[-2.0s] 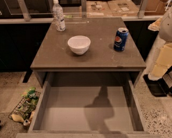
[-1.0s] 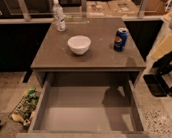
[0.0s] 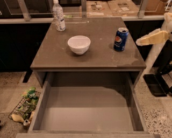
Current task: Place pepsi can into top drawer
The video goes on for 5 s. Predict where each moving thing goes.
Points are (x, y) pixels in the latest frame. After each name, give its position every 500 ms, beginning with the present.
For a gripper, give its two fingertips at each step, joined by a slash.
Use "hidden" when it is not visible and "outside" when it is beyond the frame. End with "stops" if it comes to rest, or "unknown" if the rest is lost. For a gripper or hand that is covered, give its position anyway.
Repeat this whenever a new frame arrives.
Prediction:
blue pepsi can: (121, 40) (121, 40) (121, 40) (121, 40) (121, 40) (121, 40) (119, 40) (117, 41) (116, 40) (118, 38) (122, 35)
white robot gripper with yellow fingers: (137, 42)/(165, 14) (136, 40)/(165, 13) (132, 39)/(162, 13) (123, 39)/(150, 19) (114, 41)/(138, 26) (110, 44)/(130, 31) (110, 41)/(121, 34) (111, 40)/(119, 35) (110, 40)/(117, 34) (112, 38)/(119, 32) (116, 34)/(124, 29)

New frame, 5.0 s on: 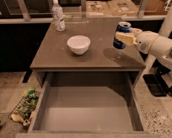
blue pepsi can: (122, 35) (121, 47) (120, 58) (120, 66) (119, 67) (113, 72) (100, 82) (95, 90) (89, 94) (82, 96) (73, 95)
white robot gripper with yellow fingers: (116, 34)/(124, 29) (115, 47)/(123, 40) (114, 60)/(122, 50) (114, 68)/(121, 57) (113, 69)/(120, 58) (107, 74)/(113, 63) (94, 86)/(99, 74) (90, 94)/(94, 81) (85, 98)/(89, 85) (77, 100)/(81, 88) (68, 99)/(72, 87)

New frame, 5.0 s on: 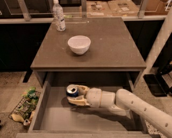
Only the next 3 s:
blue pepsi can: (73, 95) (66, 95) (62, 96) (60, 98) stops
white robot gripper with yellow fingers: (68, 99)/(72, 87) (61, 99)/(65, 87) (57, 101)/(61, 88) (56, 103)/(59, 90) (56, 104)/(59, 91) stops

